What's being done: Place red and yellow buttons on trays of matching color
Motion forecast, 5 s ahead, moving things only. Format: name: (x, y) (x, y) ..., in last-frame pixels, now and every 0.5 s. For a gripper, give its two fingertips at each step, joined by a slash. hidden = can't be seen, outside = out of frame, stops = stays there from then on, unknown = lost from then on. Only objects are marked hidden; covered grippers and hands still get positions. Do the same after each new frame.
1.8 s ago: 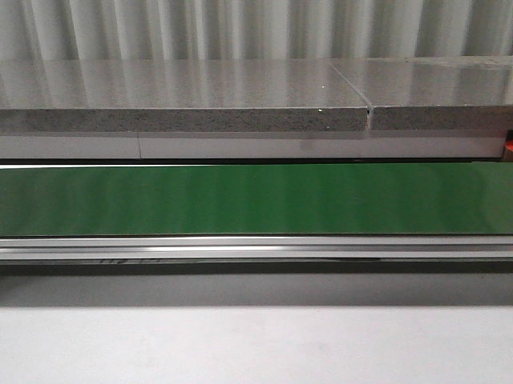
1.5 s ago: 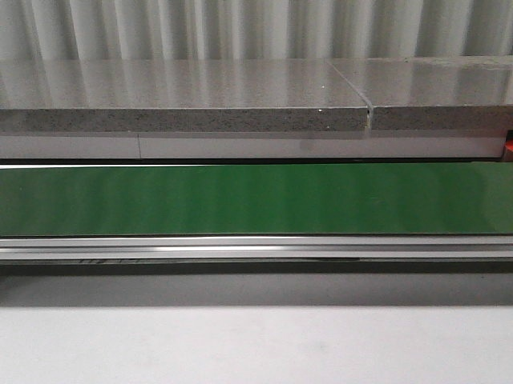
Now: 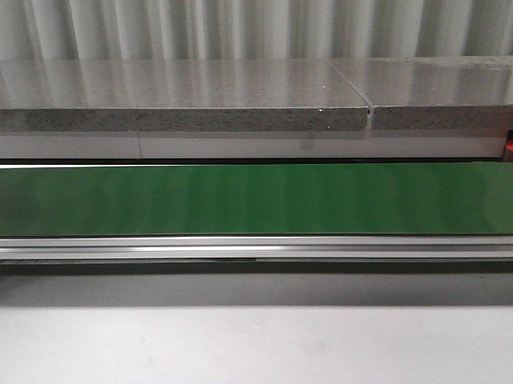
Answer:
red push button: hidden hidden (3, 181) (15, 167) (41, 166) (70, 165) (100, 165) (130, 165) (162, 164) (194, 164) (225, 164)

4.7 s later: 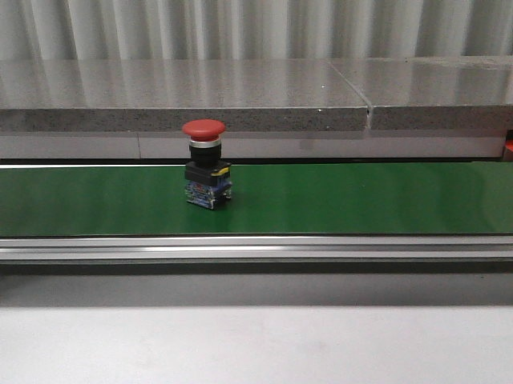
red push button: (207, 164) (237, 164) (268, 163) (298, 163) (329, 163) (362, 162) (396, 162) (427, 162) (459, 162) (487, 162) (505, 173)
yellow push button: hidden hidden hidden hidden hidden (12, 169) (35, 166) (65, 165) (95, 165) (126, 165) (156, 164)

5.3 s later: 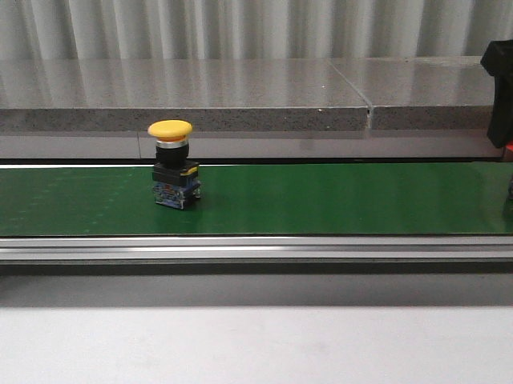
yellow push button: (174, 164) (205, 164) (235, 164) (266, 164) (296, 163) (326, 163) (355, 162) (385, 162) (417, 162) (449, 162) (480, 162)

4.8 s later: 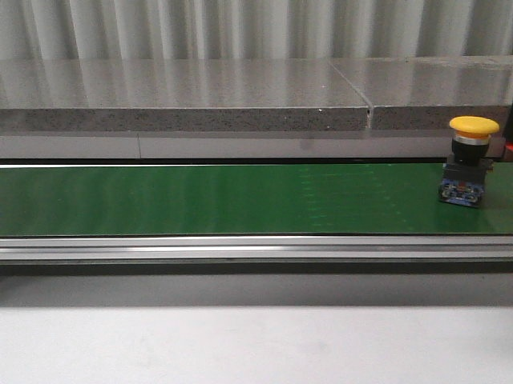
yellow push button: (468, 162) (497, 162) (507, 174) hidden hidden hidden hidden hidden hidden hidden hidden
black robot gripper: (507, 138)/(511, 134) (467, 150)/(492, 142) (480, 165)/(502, 158) outside outside outside outside outside outside outside outside

